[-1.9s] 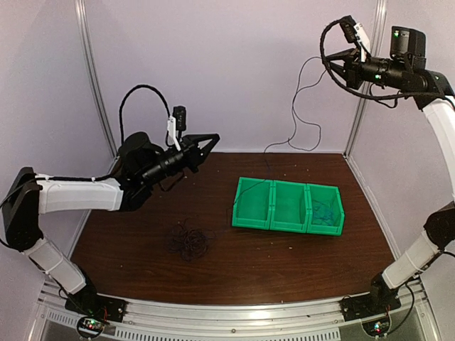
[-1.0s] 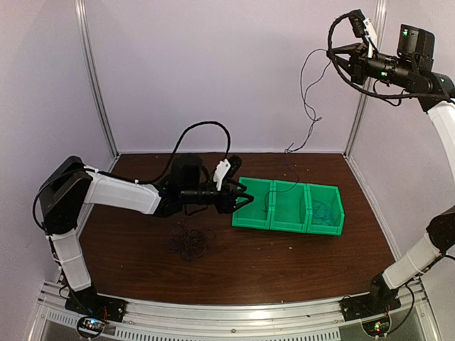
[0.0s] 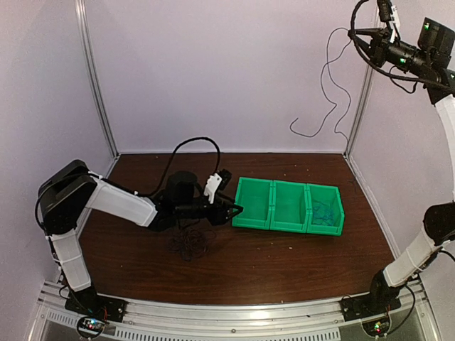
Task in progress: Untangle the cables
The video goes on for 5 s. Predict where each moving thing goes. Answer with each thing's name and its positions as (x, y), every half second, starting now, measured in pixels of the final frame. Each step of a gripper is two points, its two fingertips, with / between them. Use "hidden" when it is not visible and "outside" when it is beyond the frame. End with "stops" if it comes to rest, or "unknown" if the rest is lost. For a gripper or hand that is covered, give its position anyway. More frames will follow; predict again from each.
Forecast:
dark blue cable: (333, 103) (325, 107) (322, 113) (308, 139) (296, 172) (295, 181) (292, 190) (290, 197) (288, 219) stops
robot's left gripper: (235, 202)/(242, 210) (232, 205)/(240, 213) (231, 206)/(239, 213) (230, 206)/(238, 213) (228, 210)/(236, 217) (226, 211)/(234, 218) (225, 213)/(233, 220) (223, 212)/(232, 219) (223, 213)/(231, 220) (219, 216)/(228, 223) (217, 214)/(226, 221)
robot's right gripper: (349, 33)/(349, 33) (347, 33)/(347, 33) (347, 28)/(347, 28) (328, 59)/(328, 59) (314, 122)/(314, 122) (315, 126)/(315, 126) (314, 141)/(314, 141) (307, 149)/(307, 149) (291, 192)/(291, 192) (289, 201)/(291, 198) (292, 226)/(295, 216)

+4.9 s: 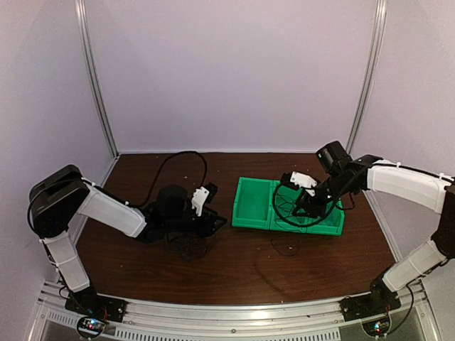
dark blue cable: (287, 222) (287, 222) (289, 214) (290, 203) (290, 200) (289, 202) (289, 206) stops
robot's left gripper: (217, 214)/(226, 221) (216, 215)/(225, 222) (216, 216)/(225, 222) (215, 216)/(224, 223) (217, 216)/(226, 223) (217, 216)/(226, 223) (215, 215)/(225, 222) (195, 204)/(209, 211) (162, 207)/(176, 208) (150, 208)/(165, 208) (150, 207)/(164, 206)
robot's right gripper: (293, 215)/(296, 205) (289, 238)/(291, 229) (290, 208)/(290, 208) (297, 186)/(297, 186) (295, 178)/(295, 178) (296, 184)/(296, 184) (288, 199)/(288, 199) (284, 191)/(288, 181) (223, 204)/(224, 193) (197, 224)/(197, 212) (195, 220)/(195, 220)

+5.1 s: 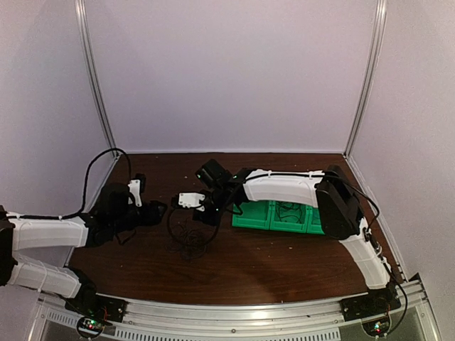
thin black cable: (191, 239) (188, 206) (199, 172) (245, 119) (259, 102) (285, 86) (363, 73) (337, 79) (288, 104) (261, 141) (252, 183)
thin black cable: (191, 241) (189, 220) (200, 217) (196, 214) (195, 214) (193, 216) (179, 215) (169, 215) stops
tangled dark cable bundle: (189, 242) (188, 222) (199, 218) (196, 215) (195, 215) (192, 218) (178, 216) (168, 217) stops
robot's left gripper: (153, 207)/(167, 207) (181, 200)/(190, 204) (202, 201)/(204, 202) (192, 201)/(194, 201) (178, 214)/(181, 214) (174, 218)/(176, 219) (160, 222)/(160, 222) (147, 222)/(157, 220) (146, 216)/(157, 214) stops
robot's right gripper: (195, 219)/(195, 219) (185, 165)/(185, 165) (196, 131)/(196, 131) (276, 51)/(276, 51) (319, 23)/(319, 23) (340, 11)/(340, 11) (383, 2)/(383, 2) (364, 22)/(364, 22) (310, 42)/(310, 42) (280, 86)/(280, 86) (263, 140)/(263, 140)

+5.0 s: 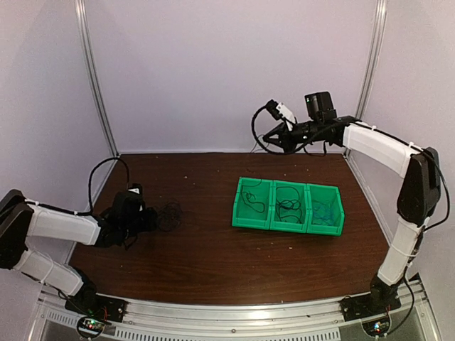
thin black cable: (252, 183) (250, 201) (251, 208) (255, 211) (256, 212) (256, 212) (256, 212) (256, 212) (256, 206) stops
robot's left gripper: (144, 215)/(156, 214) (143, 216)/(154, 214) (143, 216)/(155, 215) (144, 199)/(160, 198) (153, 204)/(167, 202) (150, 216)/(166, 215) (145, 206)/(161, 206) (144, 208)/(160, 208) (145, 208)/(161, 209) (147, 208)/(162, 208) (159, 191)/(175, 190)
robot's right gripper: (263, 140)/(263, 140) (256, 184)/(256, 184) (250, 195)/(252, 190) (242, 185)/(245, 174) (196, 222)/(196, 214) (218, 231)/(217, 222) (256, 243)/(252, 232) (263, 240)/(262, 238) (257, 198)/(257, 198) (254, 205)/(254, 201) (243, 189)/(242, 178)

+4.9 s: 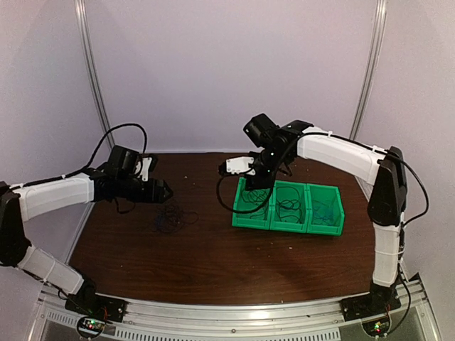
thin black cable: (173, 218) (173, 218) (173, 218) (173, 218) (172, 213) (168, 200) (189, 161) (226, 122) (265, 102) (317, 87) (331, 84)
tangled dark cable bundle: (168, 220) (168, 220) (168, 220) (168, 220) (168, 219) (168, 219) (167, 218) (166, 218) (162, 221) (160, 225) (161, 229)
robot's left gripper: (156, 194)/(172, 194) (160, 194)/(175, 193) (153, 197)/(168, 196) (146, 195)/(161, 193) (156, 203)/(169, 204) (168, 203)/(181, 201) (168, 211)/(180, 208) (165, 212)/(177, 209) (157, 219)/(171, 218) (154, 219)/(169, 222) (150, 201)/(168, 205)
robot's right gripper: (247, 190)/(246, 179) (203, 196)/(205, 187) (181, 209)/(185, 201) (180, 210)/(181, 209) (178, 193)/(178, 193) (166, 184)/(166, 184) (199, 99)/(199, 99) (270, 54)/(270, 54) (310, 32)/(310, 32) (344, 18)/(344, 18) (338, 24)/(338, 24)

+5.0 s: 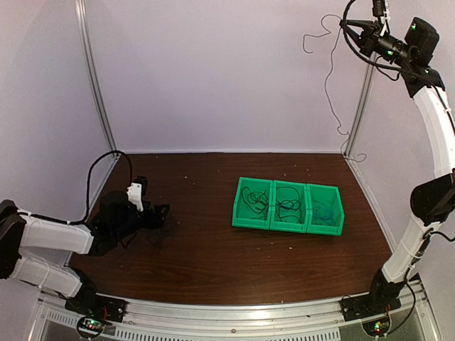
thin black cable: (333, 82) (291, 107) (265, 130) (260, 147) (254, 151) (252, 173) (254, 192) (255, 200) stops
robot's left gripper: (150, 203)/(169, 206) (145, 192)/(164, 193) (142, 192)/(161, 193) (141, 194)/(161, 195) (141, 199)/(160, 199) (141, 200)/(160, 200) (139, 201)/(159, 201) (139, 201)/(159, 202) (145, 215)/(162, 215) (161, 221)/(171, 222) (167, 226)/(174, 228)
robot's right gripper: (340, 23)/(340, 23) (305, 33)/(305, 33) (288, 50)/(288, 50) (274, 95)/(274, 95) (263, 97)/(263, 97) (259, 134)/(259, 134) (258, 171)/(258, 171) (255, 200)/(255, 199) (250, 193)/(252, 183) (205, 190)/(208, 182) (185, 215)/(190, 210)

